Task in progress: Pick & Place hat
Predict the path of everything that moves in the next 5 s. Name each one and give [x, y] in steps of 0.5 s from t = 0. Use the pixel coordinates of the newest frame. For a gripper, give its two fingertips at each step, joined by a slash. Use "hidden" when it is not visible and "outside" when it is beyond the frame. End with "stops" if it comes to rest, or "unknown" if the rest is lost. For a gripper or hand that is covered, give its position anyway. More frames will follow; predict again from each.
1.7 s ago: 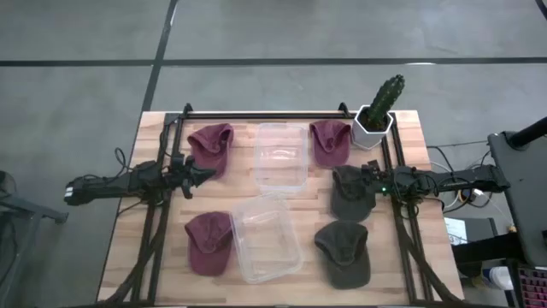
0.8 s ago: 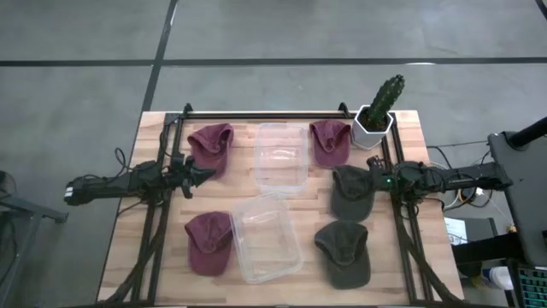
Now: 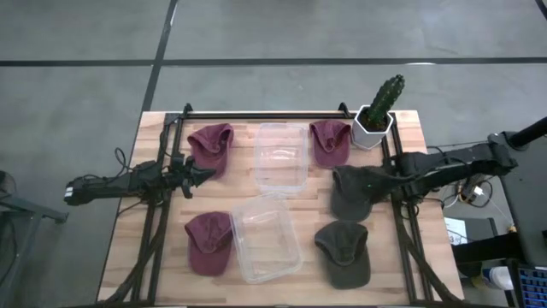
dark grey cap: [353, 193] [353, 193] [350, 194] [345, 194] [340, 194] [318, 201] [292, 210] [266, 218] [260, 225] [259, 231] [258, 237]
robot's right gripper: [358, 207]/[366, 206] [366, 219]/[377, 217] [361, 214]/[371, 214] [359, 206]/[362, 207] [358, 203]/[358, 203] [355, 200]/[355, 200] [336, 204]/[336, 204] [291, 224]/[291, 224] [287, 233]/[287, 233] [289, 242]/[289, 242] [278, 248]/[281, 248]

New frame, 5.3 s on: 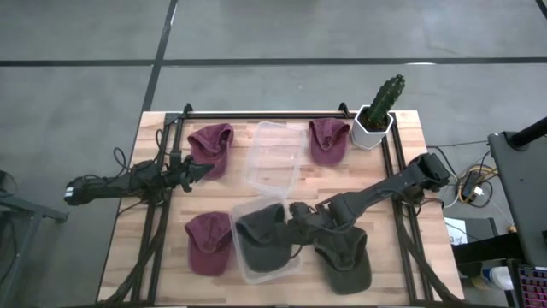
dark grey cap: [344, 258] [344, 258] [344, 258] [344, 258] [344, 258] [344, 258] [344, 258] [343, 257] [340, 251] [336, 246] [322, 218]
robot's right gripper: [279, 242]/[289, 242] [274, 242]/[285, 241] [312, 266]/[324, 264] [345, 272]/[357, 268] [360, 275]/[373, 271] [359, 279]/[371, 274] [360, 275]/[372, 271] [361, 272]/[373, 268] [360, 276]/[362, 276] [365, 269]/[365, 269] [352, 240]/[352, 240]

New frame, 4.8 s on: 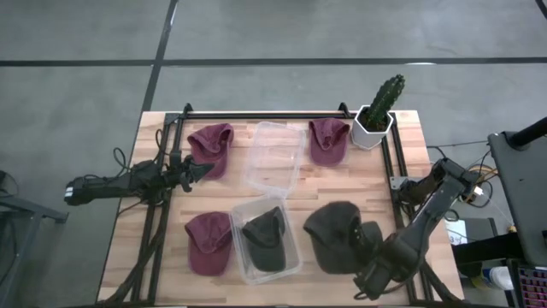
dark grey cap: [334, 237] [309, 196] [283, 186] [272, 191] [269, 200] [266, 211] [260, 229] [258, 236] stops
robot's right gripper: [361, 255]/[361, 255] [329, 220]/[330, 220] [299, 210]/[299, 209] [293, 214]/[293, 214] [289, 222]/[289, 222] [291, 233]/[291, 233] [286, 243]/[286, 243] [284, 249]/[284, 249] [277, 244]/[284, 242] [275, 241]/[286, 238] [278, 231]/[288, 228]

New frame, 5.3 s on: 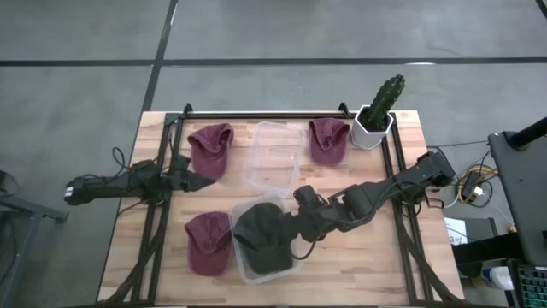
maroon cap: [209, 243] [209, 243] [209, 243] [209, 243] [209, 243] [209, 242] [209, 239] [208, 231] [202, 205] [203, 179] [209, 159]
robot's left gripper: [214, 181]/[213, 181] [202, 180]/[201, 180] [181, 190]/[184, 190] [185, 206]/[191, 207] [181, 239]/[189, 241] [183, 249]/[191, 252] [188, 249]/[192, 250] [187, 233]/[187, 233] [176, 209]/[176, 209] [180, 187]/[180, 187] [187, 168]/[187, 168]
robot's right gripper: [278, 224]/[288, 220] [276, 206]/[285, 200] [274, 191]/[283, 184] [276, 180]/[284, 171] [278, 177]/[285, 167] [278, 181]/[284, 171] [278, 181]/[284, 171] [278, 181]/[284, 170] [278, 180]/[284, 170] [277, 180]/[284, 170] [261, 178]/[267, 169]

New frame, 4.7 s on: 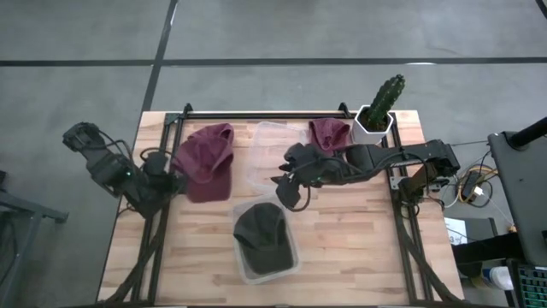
maroon cap: [204, 168] [212, 152] [213, 141] [214, 138] [215, 139] [218, 137] [217, 136] [232, 137] [252, 138] [269, 142] [273, 148]
robot's left gripper: [182, 179]/[183, 179] [189, 160]/[189, 161] [196, 158]/[196, 158] [196, 150]/[196, 150] [197, 152]/[197, 152] [198, 153]/[198, 154] [191, 144]/[194, 147] [184, 131]/[187, 136] [178, 125]/[183, 131] stops
robot's right gripper: [272, 179]/[279, 169] [260, 175]/[266, 166] [254, 163]/[260, 154] [245, 165]/[252, 155] [246, 159]/[252, 149] [249, 152]/[250, 152] [250, 146]/[250, 146] [252, 123]/[252, 123] [276, 140]/[276, 140] [293, 146]/[293, 146] [294, 153]/[294, 153]

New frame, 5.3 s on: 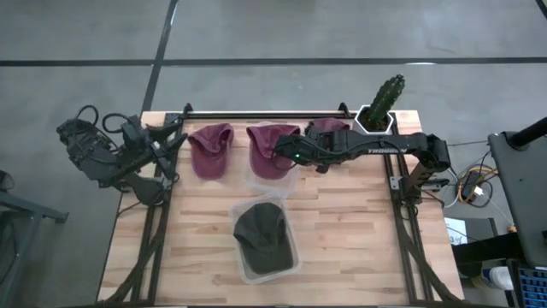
maroon cap: [273, 151] [274, 158] [276, 165] stops
robot's left gripper: [172, 119]/[178, 126] [166, 113]/[172, 119] [166, 113]/[172, 120] [174, 123]/[179, 131] [181, 131]/[185, 139] [187, 141]/[187, 141] [187, 141]/[187, 141] [187, 141]/[187, 141] [187, 140]/[187, 140] [185, 137]/[185, 137] [183, 134]/[183, 135]
robot's right gripper: [291, 154]/[291, 154] [286, 155]/[294, 158] [279, 156]/[293, 158] [284, 171]/[292, 171] [291, 165]/[291, 165] [324, 160]/[324, 160] [338, 166]/[340, 167] [339, 163]/[347, 169] [344, 158]/[350, 164] [343, 152]/[349, 159] [339, 153]/[344, 160]

